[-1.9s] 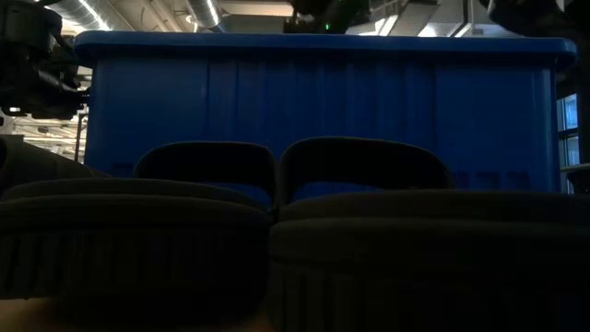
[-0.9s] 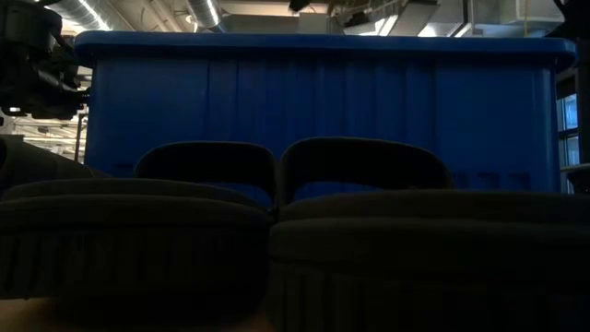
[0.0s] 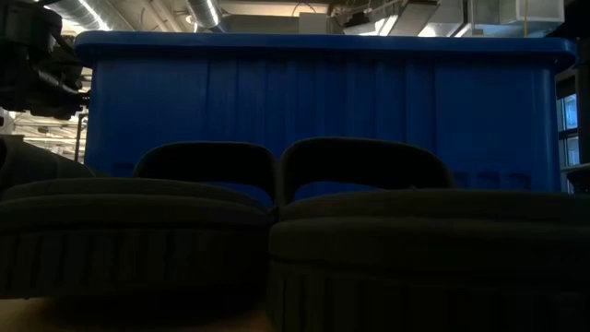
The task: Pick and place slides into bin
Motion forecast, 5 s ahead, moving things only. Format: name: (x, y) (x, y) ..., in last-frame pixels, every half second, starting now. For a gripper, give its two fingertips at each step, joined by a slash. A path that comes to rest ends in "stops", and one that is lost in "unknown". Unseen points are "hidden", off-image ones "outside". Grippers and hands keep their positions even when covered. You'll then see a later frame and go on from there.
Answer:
black slide sandal: (426, 240) (426, 240) (428, 241) (406, 237) (401, 235) (391, 227) (420, 202) (432, 117) hidden hidden hidden
right gripper: outside (337, 63)/(361, 59) (406, 192)/(454, 194) (388, 196)/(431, 197) (383, 196)/(419, 197) (367, 194)/(389, 196) (365, 183)/(387, 186) (390, 99)/(413, 103) outside outside outside

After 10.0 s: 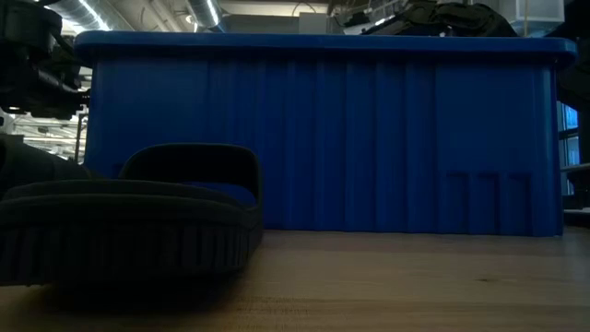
right gripper: outside outside outside outside outside (264, 57)/(293, 57) outside outside outside (299, 47)/(324, 47) (350, 36)/(374, 39)

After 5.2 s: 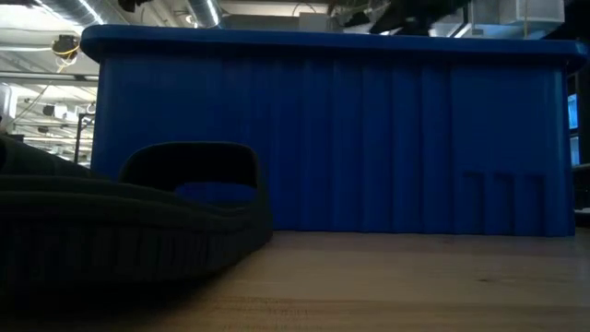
black slide sandal: (129, 219) (129, 219) (129, 219) (129, 219) (129, 219) (129, 219) (132, 216) (131, 205) (125, 191) (194, 88) hidden
left gripper: outside outside outside outside outside (239, 113)/(180, 119) (218, 184)/(171, 193) (217, 188)/(181, 194) (210, 179)/(188, 188) (205, 65)/(184, 74) outside
right gripper: (371, 32)/(395, 36) (430, 34)/(447, 40) (479, 35)/(490, 43) (489, 37)/(500, 45) (495, 38)/(505, 46) stops

